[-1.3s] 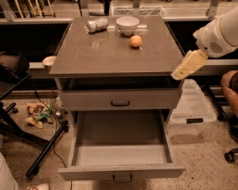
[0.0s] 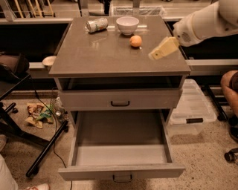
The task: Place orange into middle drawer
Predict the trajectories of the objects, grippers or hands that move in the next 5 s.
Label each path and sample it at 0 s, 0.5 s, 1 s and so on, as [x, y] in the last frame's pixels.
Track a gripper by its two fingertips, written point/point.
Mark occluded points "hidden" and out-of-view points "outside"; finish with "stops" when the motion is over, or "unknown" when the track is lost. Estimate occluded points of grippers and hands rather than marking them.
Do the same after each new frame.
orange fruit: [136, 41] [136, 41] [136, 41] [136, 41] [136, 41] [136, 41] [136, 41] [136, 41] [136, 41] [140, 41] [143, 40]
robot gripper with yellow fingers: [150, 57]/[174, 27] [136, 49]/[160, 23] [131, 48]/[156, 26] [131, 47]/[155, 27] [130, 46]/[154, 30] [128, 46]/[152, 32] [125, 47]/[148, 33] [123, 47]/[145, 34] [126, 44]/[139, 37] [131, 42]/[142, 36] [134, 42]/[145, 35]

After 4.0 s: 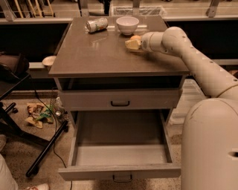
orange fruit: [136, 41] [140, 41] [143, 40] [144, 41] [142, 48] [139, 58] [135, 69] [130, 83] [126, 95] [123, 101] [120, 112]
robot gripper with yellow fingers: [126, 44]/[139, 37] [131, 42]/[142, 36] [134, 42]/[145, 35] [135, 43]/[146, 36] [133, 51]/[145, 41] [129, 61]/[141, 51] [125, 72]/[136, 62] [120, 86]/[131, 76] [117, 98]/[127, 89] [114, 104]/[124, 95] [112, 115]/[120, 105]

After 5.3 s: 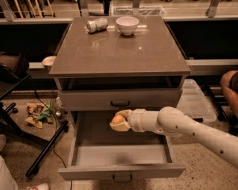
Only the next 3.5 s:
orange fruit: [118, 121] [115, 129] [115, 132] [112, 135] [111, 138] [110, 141] [110, 144] [113, 143]
robot gripper with yellow fingers: [110, 125]/[118, 114] [108, 134]/[114, 123] [107, 137]/[113, 126] [105, 140]/[111, 130] [105, 143]/[110, 133] [105, 146]/[110, 135] [105, 148]/[110, 137] [108, 147]/[113, 136]

